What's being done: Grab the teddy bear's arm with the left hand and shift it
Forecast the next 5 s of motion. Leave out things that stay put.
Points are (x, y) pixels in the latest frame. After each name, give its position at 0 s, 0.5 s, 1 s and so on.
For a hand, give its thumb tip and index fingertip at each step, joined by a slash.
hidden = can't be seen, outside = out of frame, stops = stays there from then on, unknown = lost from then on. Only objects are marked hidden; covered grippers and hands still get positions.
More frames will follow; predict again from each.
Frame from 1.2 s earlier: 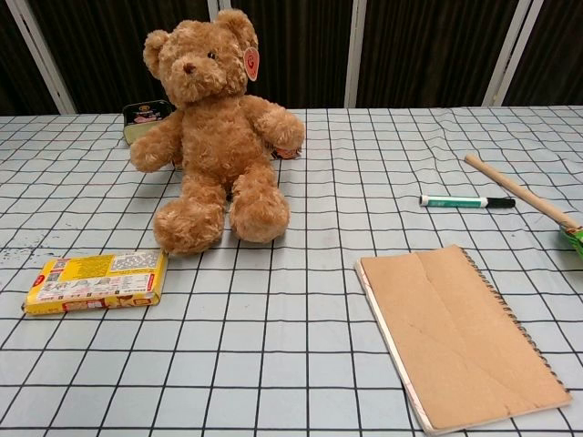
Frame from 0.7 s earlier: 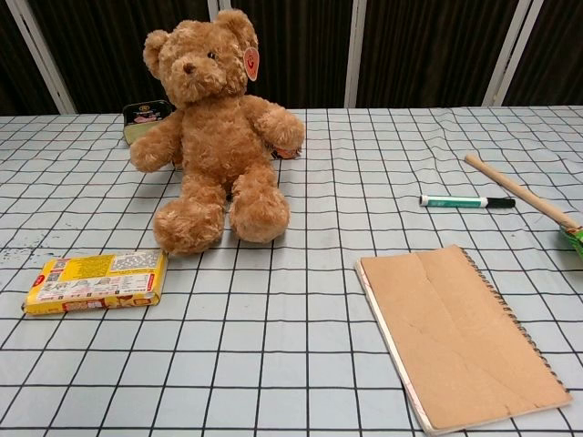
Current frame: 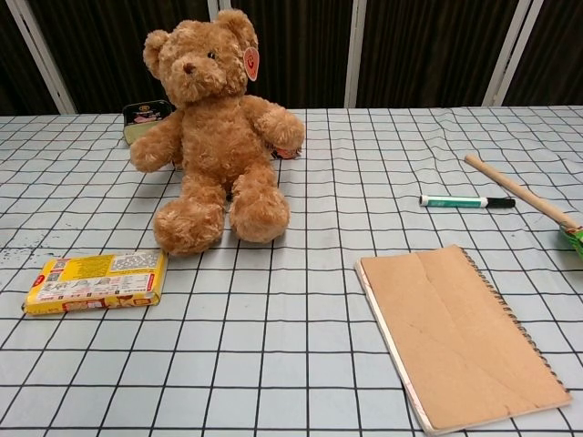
brown teddy bear: (218, 137) (221, 137) (231, 136) (236, 135) (234, 135) (233, 135) (222, 136) (215, 138) stops
left robot hand: outside (134, 192)/(133, 146) (161, 152)/(156, 123) (146, 111)/(136, 85) (145, 92)/(128, 75) (165, 114)/(154, 103) (157, 129)/(153, 120) (142, 126)/(141, 118) (141, 125)/(140, 118) (146, 122)/(145, 115) (155, 118)/(148, 109)

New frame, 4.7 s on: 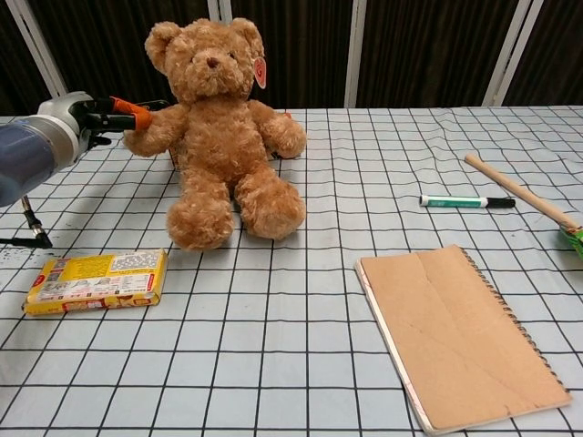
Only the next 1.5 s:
brown teddy bear: (220, 137) (210, 139) stops
left robot hand: (149, 119)/(148, 112) (159, 117)/(148, 106) (69, 117)/(66, 93) outside

